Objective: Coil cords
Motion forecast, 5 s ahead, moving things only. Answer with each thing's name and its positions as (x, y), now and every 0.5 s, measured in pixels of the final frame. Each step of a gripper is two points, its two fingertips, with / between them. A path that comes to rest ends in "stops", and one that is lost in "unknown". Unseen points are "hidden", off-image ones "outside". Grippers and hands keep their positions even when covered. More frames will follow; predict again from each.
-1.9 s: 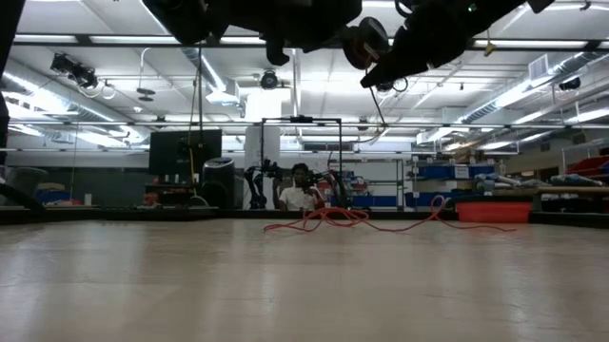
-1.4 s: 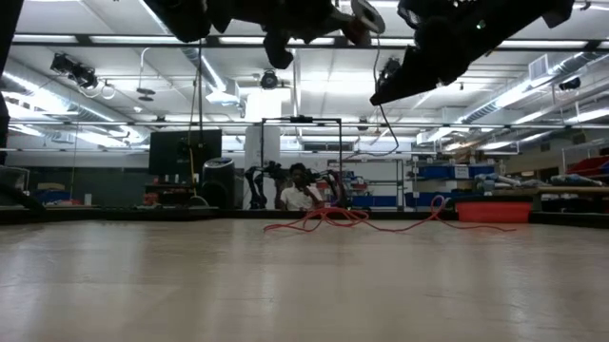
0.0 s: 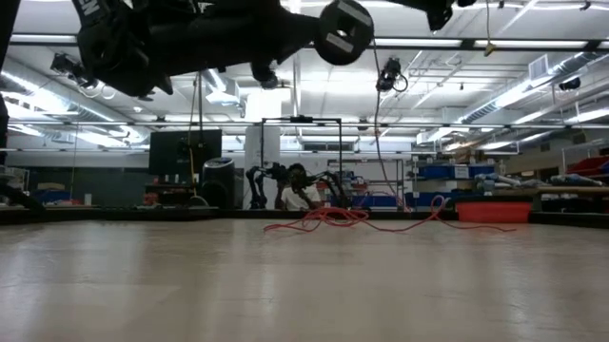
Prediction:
black cord spool: (344, 32) (354, 33) (365, 33) (372, 33) hidden hidden hidden hidden (368, 26) (363, 38) (343, 25)
red cord: (360, 210) (360, 210) (360, 210) (358, 209) (354, 207) (352, 207) stops
robot's left gripper: (329, 25)/(329, 25) (347, 22)/(347, 22) (345, 26)/(346, 25) (341, 43)/(346, 34) (342, 49)/(348, 39) (340, 57)/(346, 47) (334, 65)/(342, 57) (340, 55)/(340, 55) (319, 50)/(319, 50) (316, 10)/(316, 10) outside
robot's right gripper: outside (378, 7)/(375, 13) (371, 30)/(371, 31) (388, 0)/(388, 0) outside outside outside outside outside (378, 34)/(378, 34) (355, 16)/(355, 16)

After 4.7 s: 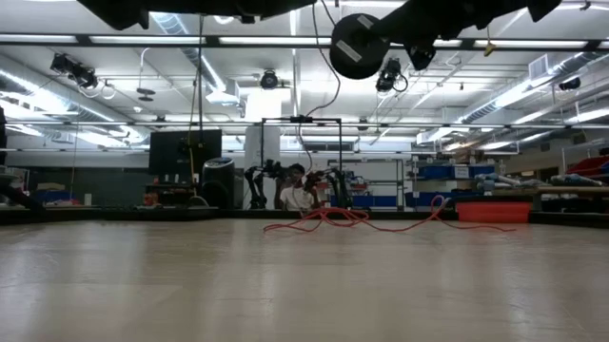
black cord spool: (359, 46) (333, 11) hidden hidden hidden hidden hidden (367, 10) (371, 10) (377, 9) (367, 11)
red cord: (346, 208) (350, 207) (350, 207) (348, 207) (348, 207) (349, 205) (352, 204) (356, 207) stops
robot's left gripper: outside outside (359, 2)/outside outside outside outside outside (346, 8)/(351, 2) (345, 24)/(350, 18) (346, 12)/(351, 3) (347, 8)/outside
robot's right gripper: (373, 35)/(373, 35) outside outside outside outside outside outside outside outside outside outside

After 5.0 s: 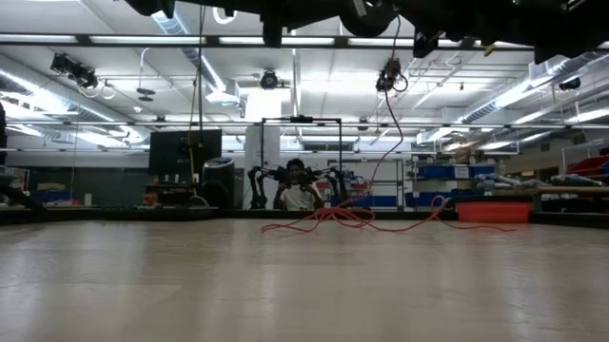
black cord spool: (367, 11) (360, 25) (358, 21) (359, 19) (359, 17) (352, 23) (350, 34) (349, 46) (355, 44) (361, 43) (364, 37)
robot's left gripper: (347, 8)/outside (344, 18)/(344, 18) (342, 13)/(342, 13) (342, 9)/(342, 9) (343, 9)/(343, 9) (336, 12)/(336, 12) (321, 40)/(321, 40) (335, 43)/(335, 43) (337, 55)/(337, 55) (336, 66)/(336, 66) (350, 26)/(350, 26)
robot's right gripper: outside (390, 8)/(385, 17) (406, 77)/(405, 81) (385, 123)/(385, 123) (377, 130)/(378, 128) (370, 127)/(370, 127) (345, 70)/(345, 70) (345, 39)/(345, 39) (343, 48)/(343, 48) (391, 42)/(391, 42) (403, 82)/(403, 82)

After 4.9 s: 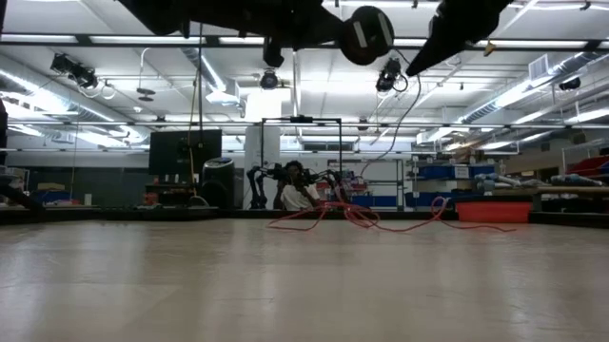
black cord spool: (365, 35) (360, 40) (361, 38) (362, 50) (363, 59) (362, 55) (362, 55) (379, 19) (371, 7) (366, 4) (366, 4)
robot's left gripper: (350, 29)/(350, 29) (350, 23)/(350, 23) (350, 22)/(350, 22) (356, 46)/(356, 46) (357, 40)/(357, 40) (356, 38)/(356, 38) (355, 35)/(358, 32) (347, 58)/(355, 50) (353, 88)/(363, 83) (353, 103)/(361, 101) (354, 90)/(363, 87)
robot's right gripper: (408, 75)/(408, 75) (396, 115)/(396, 115) (405, 129)/(405, 130) (414, 68)/(411, 74) (401, 33)/(396, 41) (368, 37)/(366, 41) (367, 52)/(367, 53) (389, 2)/(389, 2) outside stops

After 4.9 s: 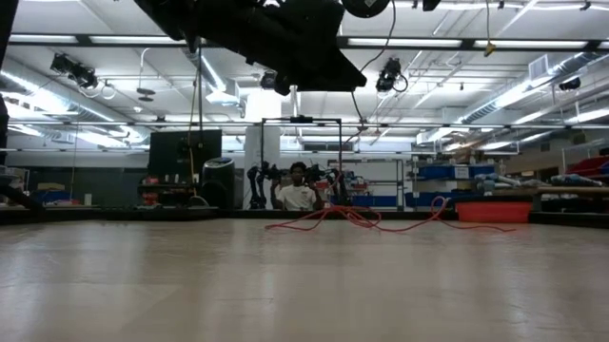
black cord spool: (366, 4) (365, 3) (382, 12) (381, 46) (363, 55) (344, 49) hidden hidden hidden hidden hidden
red cord: (355, 207) (354, 207) (346, 204) (342, 188) (342, 186) (344, 189) (349, 184) (353, 180) (358, 170) (359, 177) (356, 179)
robot's left gripper: (355, 88)/(365, 84) (353, 93)/(353, 93) (315, 69)/(315, 69) (308, 32)/(308, 32) (334, 11)/(334, 11) (357, 15)/(357, 15) (364, 15)/(367, 12) (367, 31)/(371, 27) (368, 26)/(373, 21) (377, 45)/(377, 45) (374, 45)/(374, 45)
robot's right gripper: outside outside outside (393, 23)/(393, 23) (367, 51)/(367, 51) outside/(359, 0) outside outside outside outside outside

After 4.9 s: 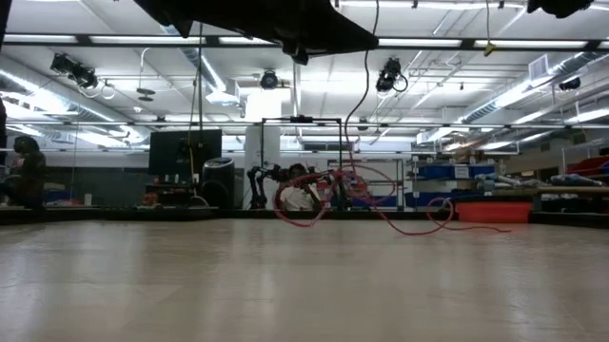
red cord: (358, 180) (342, 178) (335, 175) (338, 171) (341, 166) (343, 155) (354, 138) (366, 124) (370, 122) (370, 126) (370, 132)
robot's left gripper: (377, 44)/(377, 44) (343, 44)/(343, 44) (325, 54)/(325, 54) (325, 39)/(325, 39) (350, 16)/(350, 16) (371, 21)/(372, 20) (374, 15)/(378, 10) (374, 19)/(378, 13) (374, 18)/(378, 11) (373, 18)/(378, 7) (374, 29)/(378, 20)
robot's right gripper: outside outside outside (394, 39)/(394, 39) (377, 17)/(376, 17) outside outside outside outside outside outside

